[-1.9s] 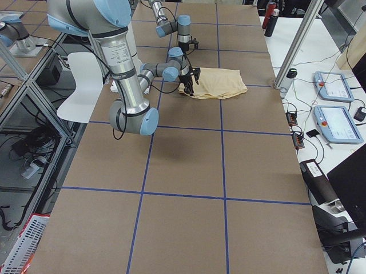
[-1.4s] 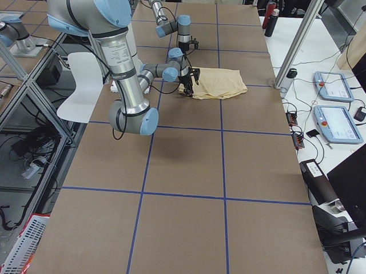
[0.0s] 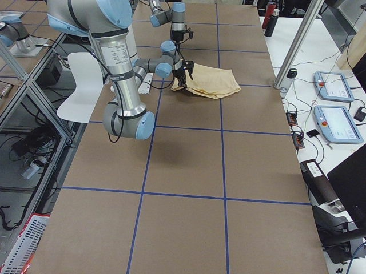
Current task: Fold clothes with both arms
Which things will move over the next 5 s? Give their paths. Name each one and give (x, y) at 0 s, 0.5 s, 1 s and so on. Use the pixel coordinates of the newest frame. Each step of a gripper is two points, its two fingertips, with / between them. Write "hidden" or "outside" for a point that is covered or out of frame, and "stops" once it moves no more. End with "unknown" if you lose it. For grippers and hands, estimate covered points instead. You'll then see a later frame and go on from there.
pale yellow shirt: (206, 81) (202, 81) (197, 81) (197, 81) (202, 82) stops
robot's left gripper: (175, 60)/(175, 60) (162, 52)/(162, 52) (171, 56)/(171, 56) (186, 56)/(186, 56) (198, 59)/(198, 60) (206, 61)/(206, 61) (210, 62)/(210, 62) (213, 57)/(212, 61) (214, 54)/(212, 60) stops
robot's right gripper: (183, 87)/(183, 87) (171, 80)/(171, 80) (180, 82)/(180, 82) (196, 83)/(196, 83) (206, 86)/(206, 86) (211, 86)/(211, 86) (213, 87)/(213, 88) (217, 77)/(216, 85) (205, 74)/(204, 82) (196, 80)/(196, 85) (203, 85)/(203, 85)

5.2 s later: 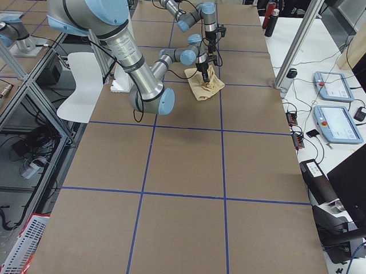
robot's left gripper: (214, 53)/(212, 58) (213, 52)/(211, 57) (213, 51)/(211, 57) (213, 44)/(211, 50) (220, 24)/(216, 31) (223, 1)/(218, 8) outside outside/(208, 1) outside outside outside
robot's right gripper: (207, 86)/(207, 86) (223, 84)/(223, 84) (229, 83)/(229, 83) (231, 80)/(231, 88) (232, 94)/(234, 105) (218, 135)/(223, 149) (192, 168)/(197, 187) (190, 167)/(192, 187) (190, 165)/(192, 184) stops

